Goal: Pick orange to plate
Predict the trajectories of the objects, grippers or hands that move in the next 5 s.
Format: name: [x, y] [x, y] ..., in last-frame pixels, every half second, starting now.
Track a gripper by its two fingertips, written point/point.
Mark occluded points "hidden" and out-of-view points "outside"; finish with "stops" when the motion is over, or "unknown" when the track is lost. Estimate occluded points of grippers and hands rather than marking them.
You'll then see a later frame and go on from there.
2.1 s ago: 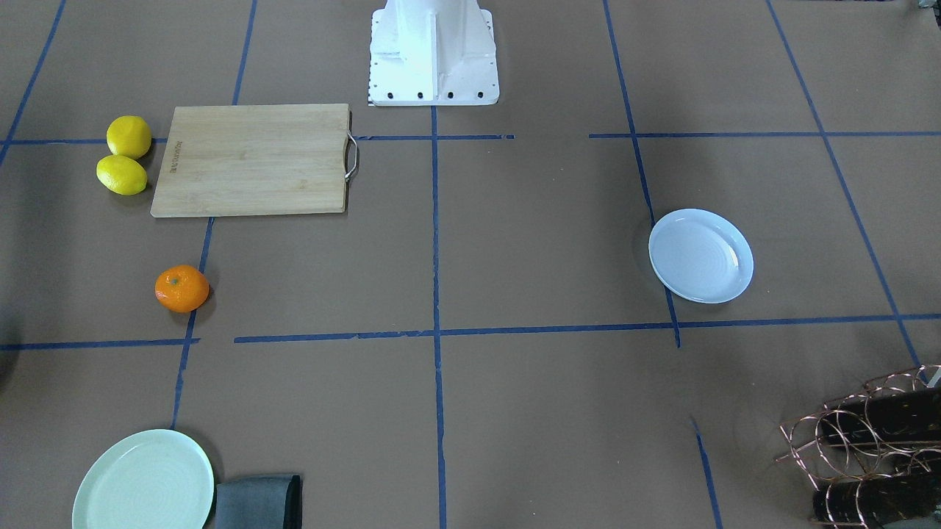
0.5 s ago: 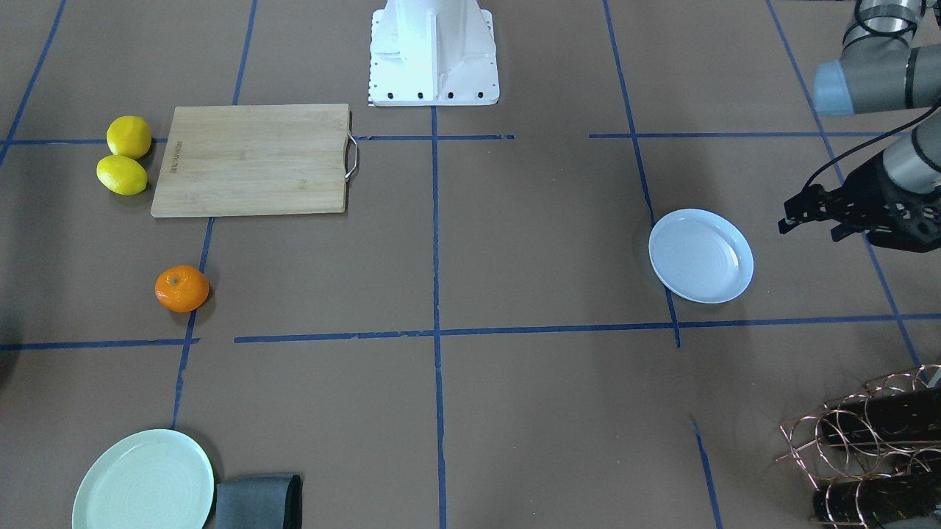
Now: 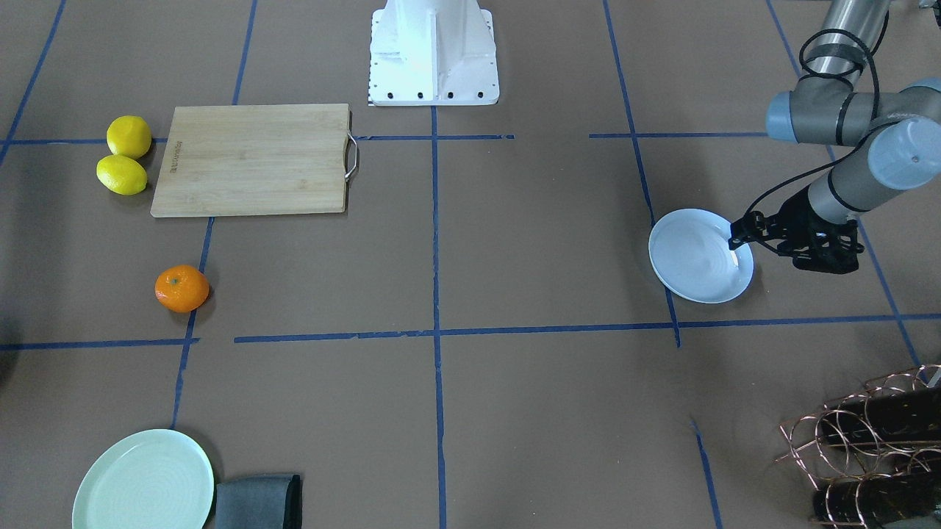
pale blue plate: [701, 256] [690, 256] [677, 257] [603, 255] [519, 252] [464, 252] [445, 257] [432, 260] stops
robot's left gripper: [778, 252]/[732, 246] [748, 254]/[712, 248] [726, 253]/[711, 250] [713, 251]/[711, 250] [611, 244]/[610, 244] [502, 245]/[500, 245] [486, 248]/[473, 247] [493, 244]/[450, 238] stops
robot's right gripper: outside outside outside outside outside outside [46, 227]/outside [149, 249]/[91, 254] [197, 263]/[140, 267] [207, 287]/[151, 291] [207, 296]/[152, 300]

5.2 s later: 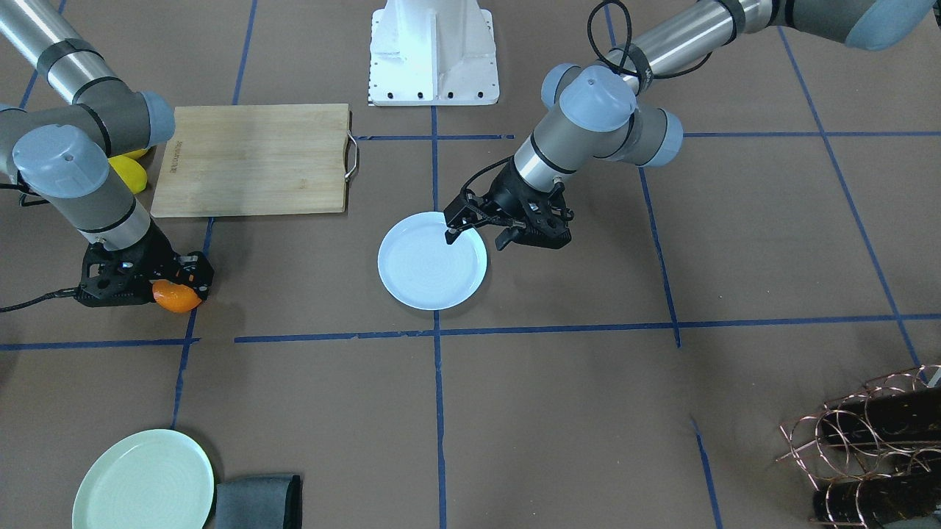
orange: [178, 289] [258, 275] [340, 265] [423, 259] [432, 259] stops
robot's left gripper: [495, 247]/[449, 240] [496, 232]/[451, 223] [536, 189]/[492, 174] [543, 183]/[500, 167] [540, 183]/[497, 167] [547, 187]/[504, 173] [617, 213]/[572, 200] [802, 227]/[748, 207] outside/[893, 188] outside outside
robot's right gripper: [207, 296]/[156, 299] [254, 282]/[211, 284] [390, 274]/[349, 273] [449, 268]/[409, 266] [452, 268]/[411, 266] [448, 259]/[399, 257] [310, 262]/[259, 262] [70, 286]/[3, 296] outside outside outside

